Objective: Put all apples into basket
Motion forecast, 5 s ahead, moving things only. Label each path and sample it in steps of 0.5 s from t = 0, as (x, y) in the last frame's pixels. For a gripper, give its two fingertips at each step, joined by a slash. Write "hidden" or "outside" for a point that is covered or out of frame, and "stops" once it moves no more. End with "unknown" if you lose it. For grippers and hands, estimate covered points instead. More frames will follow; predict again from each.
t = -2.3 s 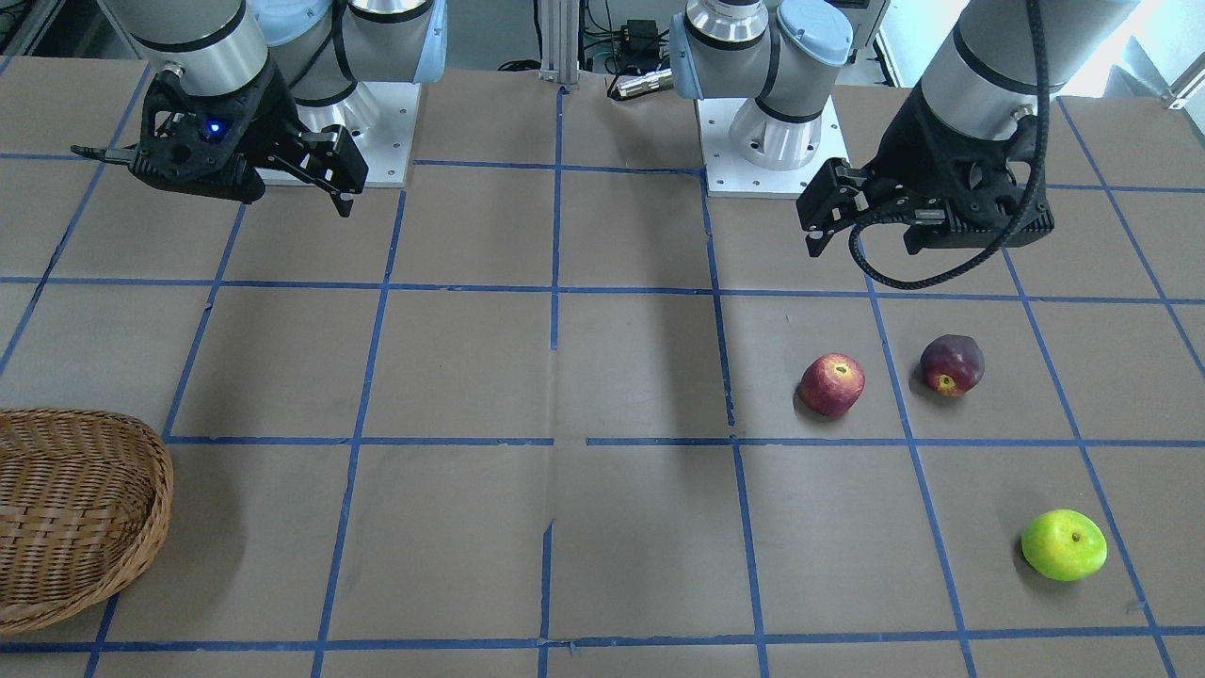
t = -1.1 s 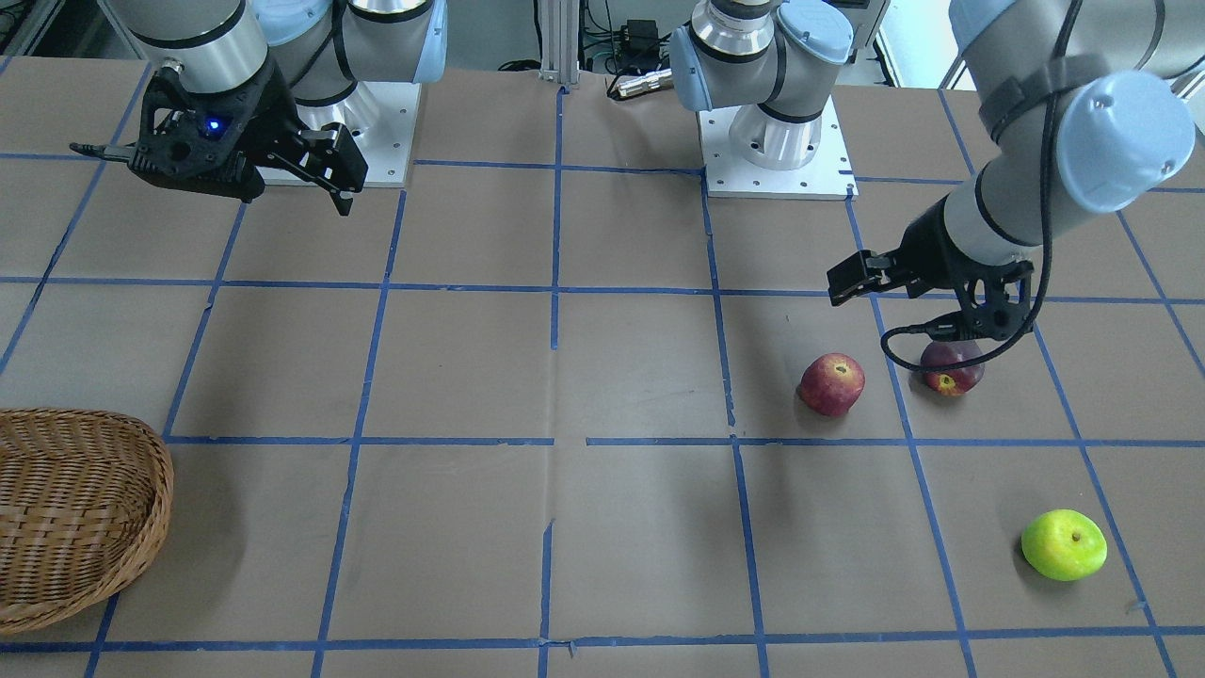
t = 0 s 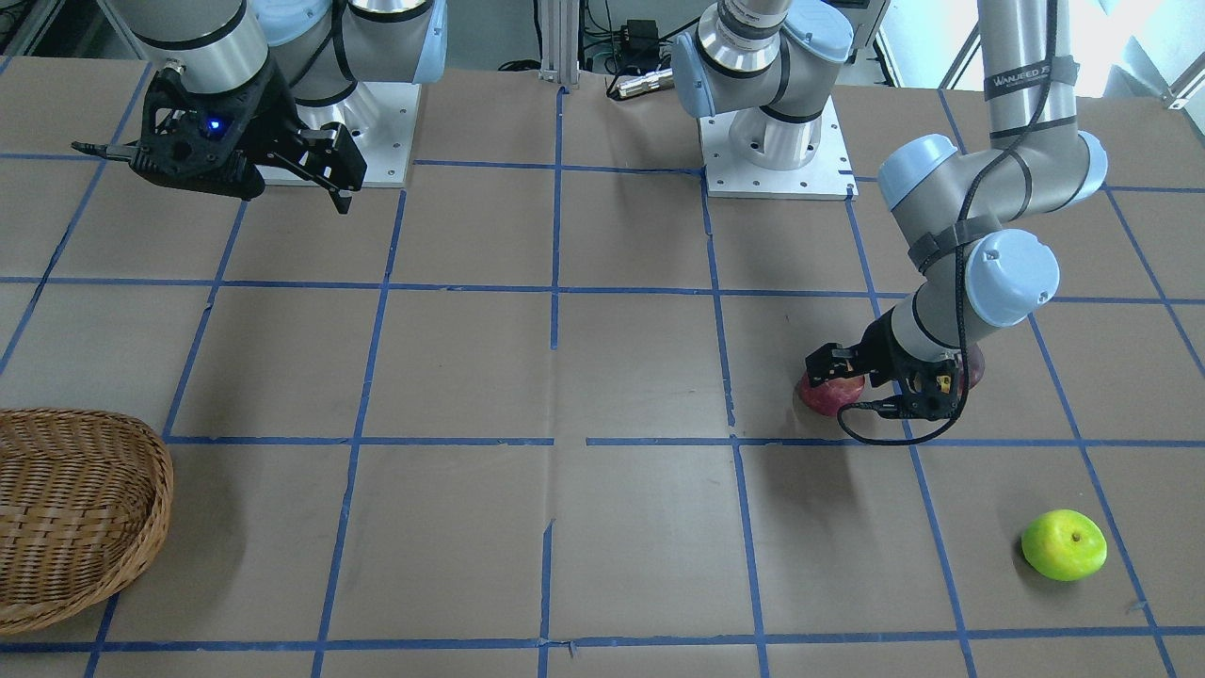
red apple: (830, 384) (741, 398) (651, 412) (563, 426) (556, 451) stops
robot's left gripper: (867, 381)/(811, 381) (849, 385)/(803, 389) (706, 392)/(651, 396) (593, 423)/(539, 427) (606, 445)/(535, 447) (827, 438)/(750, 439) (1000, 391)/(929, 378) (1032, 369)/(972, 344) (1005, 376)/(948, 348) (983, 386)/(928, 363) (993, 386)/(941, 373)
robot's right gripper: (345, 208)/(258, 196) (344, 207)/(256, 195) (344, 208)/(257, 195) (344, 207)/(258, 194) (345, 207)/(258, 194) (356, 231)/(271, 219) (435, 331)/(354, 316) (544, 411)/(471, 390) (589, 444)/(522, 420) (587, 457)/(523, 433) (584, 463)/(528, 439)

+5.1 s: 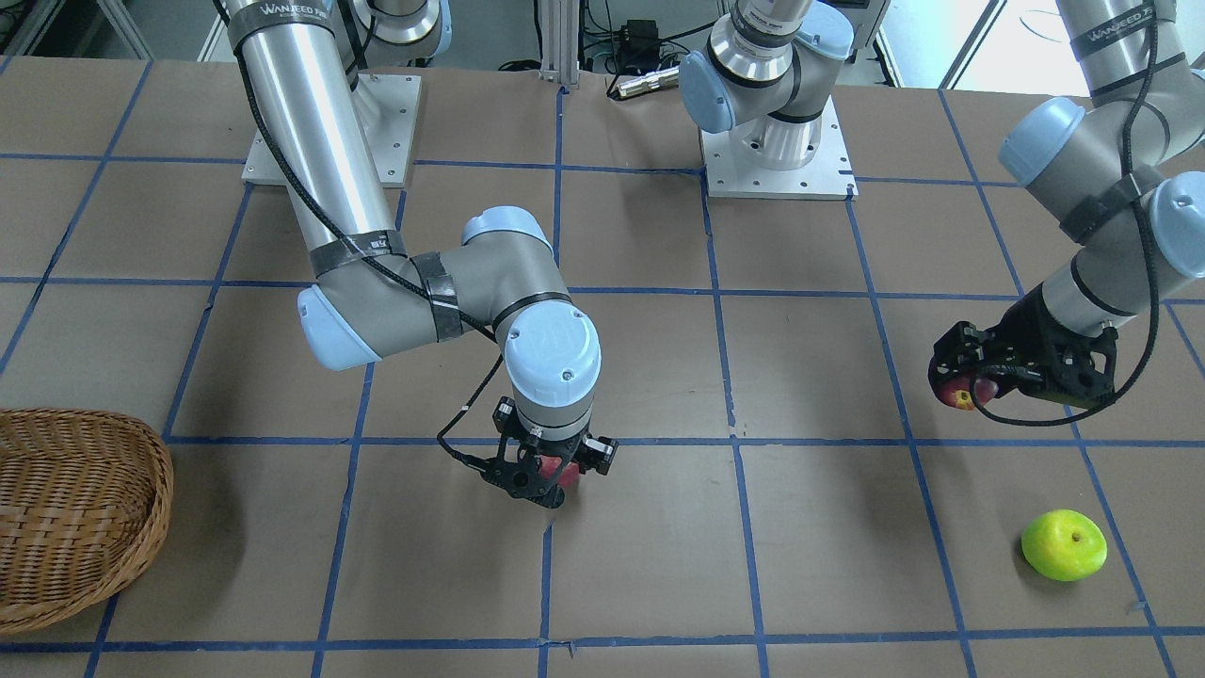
red apple: (554, 460) (412, 436) (324, 422) hidden hidden hidden hidden hidden hidden hidden hidden
dark purple apple: (962, 379) (808, 446) (687, 486) (620, 482) (567, 478) (569, 474) stops
green apple: (1064, 544) (1064, 544) (1064, 544) (1064, 544) (1064, 544) (1064, 544) (1064, 544) (1064, 543) (1064, 538) (1029, 530) (926, 516)
robot's left gripper: (983, 393)/(930, 383) (842, 452)/(784, 452) (691, 497)/(632, 498) (620, 481)/(563, 486) (610, 468)/(539, 477) (806, 521)/(727, 521) (1067, 544)/(993, 532) (1119, 552)/(1046, 540) (1102, 550)/(1032, 535) (1057, 524)/(996, 513) (889, 501)/(828, 496)
robot's right gripper: (579, 463)/(527, 441) (491, 445)/(431, 420) (269, 435)/(203, 412) (67, 442)/outside outside outside outside (21, 454)/outside (243, 418)/(144, 432) (468, 389)/(383, 407) (581, 430)/(507, 449)

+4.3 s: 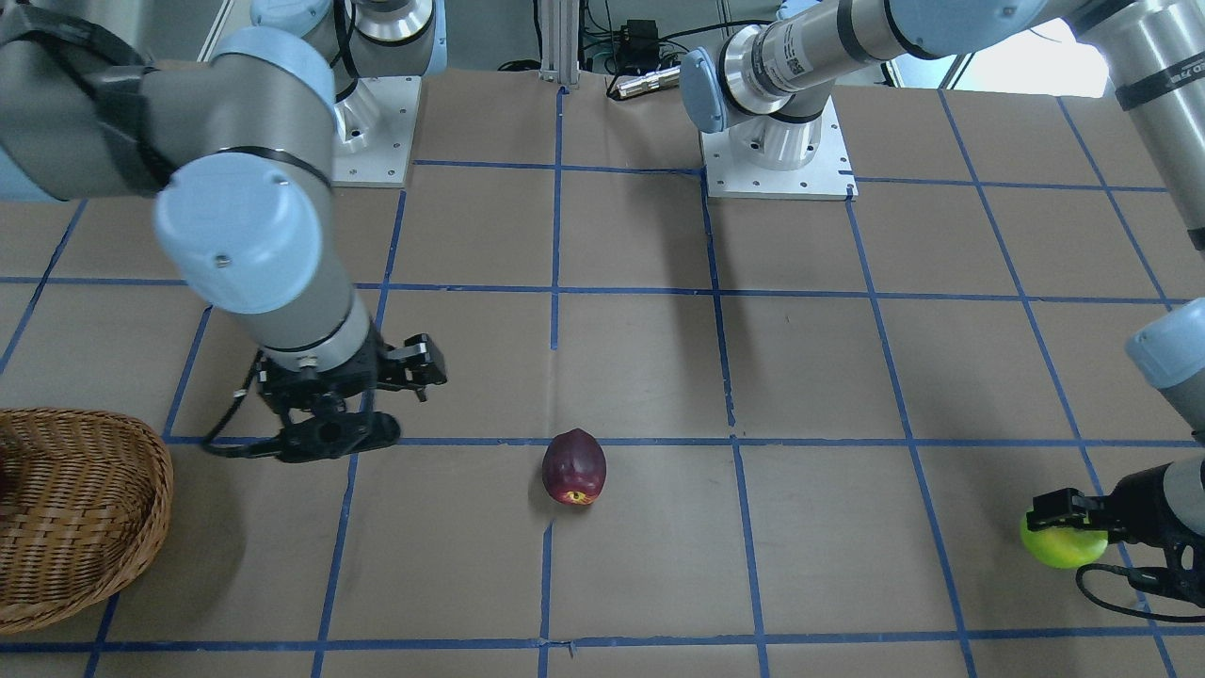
dark purple apple: (572, 467) (572, 467) (572, 467) (548, 464) (465, 456) (360, 459) (223, 480) (86, 502) (8, 512) (12, 506) (17, 501)
green apple: (1064, 535) (960, 521) (857, 507) (771, 494) (728, 483) (684, 473) (637, 465) (590, 457) (563, 452) stops
robot's left gripper: (1093, 538)/(1031, 524) (940, 504)/(880, 498) (835, 497)/(773, 493) (813, 490)/(750, 487) (797, 481)/(736, 482) (670, 471)/(606, 468) (605, 457)/(542, 450) (607, 455)/(536, 446) (772, 457)/(690, 453) (918, 308)/(824, 296) (903, 270)/(811, 261)
robot's right gripper: (412, 394)/(323, 409) (554, 418)/(477, 437) (605, 451)/(536, 470) (607, 465)/(542, 484) (566, 458)/(505, 472) (344, 442)/(269, 448) (124, 461)/(41, 469) (34, 511)/outside (34, 516)/outside (24, 502)/outside (88, 483)/outside

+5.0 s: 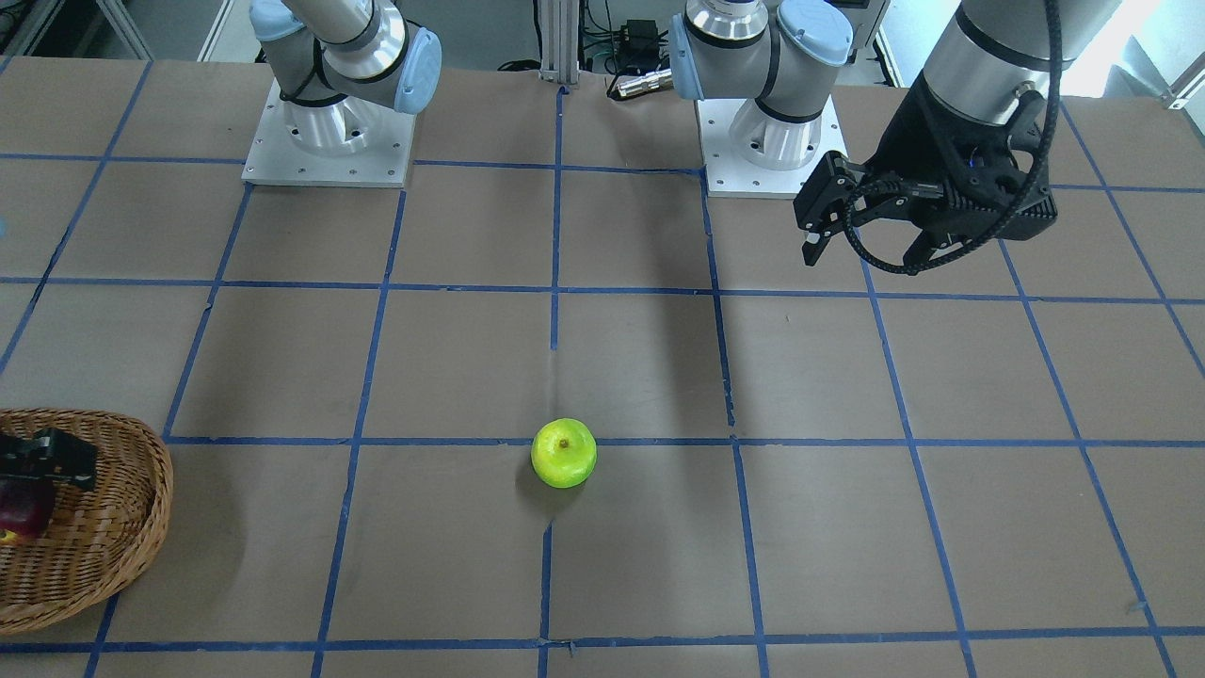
green apple: (563, 452) (563, 452) (563, 452) (563, 452) (563, 452) (563, 452) (562, 454) (561, 458) (463, 443) (303, 433) (109, 448)
robot's left gripper: (903, 269)/(812, 260) (925, 251)/(831, 242) (922, 233)/(829, 222) (897, 209)/(809, 197) (888, 192)/(802, 181) (891, 189)/(804, 177) (890, 194)/(803, 182) stops
robot's right gripper: (92, 482)/outside (302, 472)/(212, 475) (458, 423)/(370, 427) (541, 420)/(460, 418) (570, 447)/(495, 446) (585, 459)/(512, 459) (596, 462)/(527, 463) (594, 463)/(530, 464) (543, 452)/(478, 450) (332, 443)/(255, 437) (157, 462)/(72, 463)

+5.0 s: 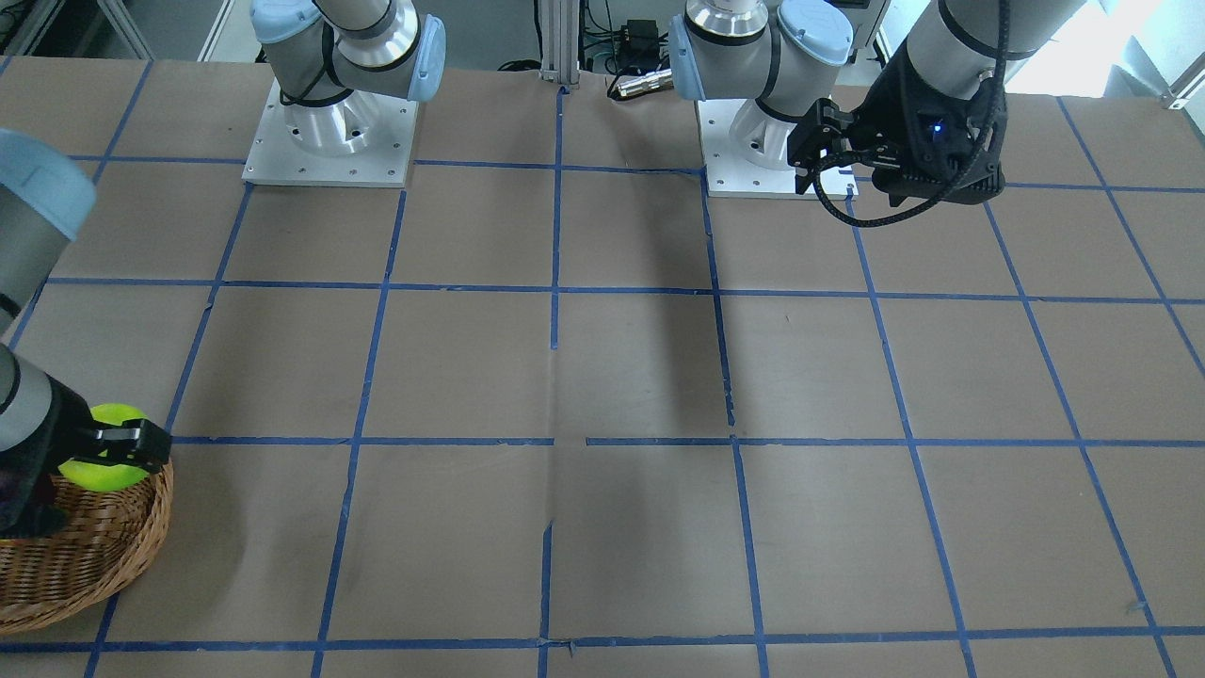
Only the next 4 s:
green apple: (105, 448) (91, 479) (76, 509) stops
robot's right gripper: (155, 463)/(70, 465) (85, 509)/outside (96, 510)/(6, 511) (90, 467)/outside (83, 393)/outside (153, 339)/(50, 340) (282, 275)/(183, 274) (317, 226)/(225, 224) (327, 202)/(235, 197)

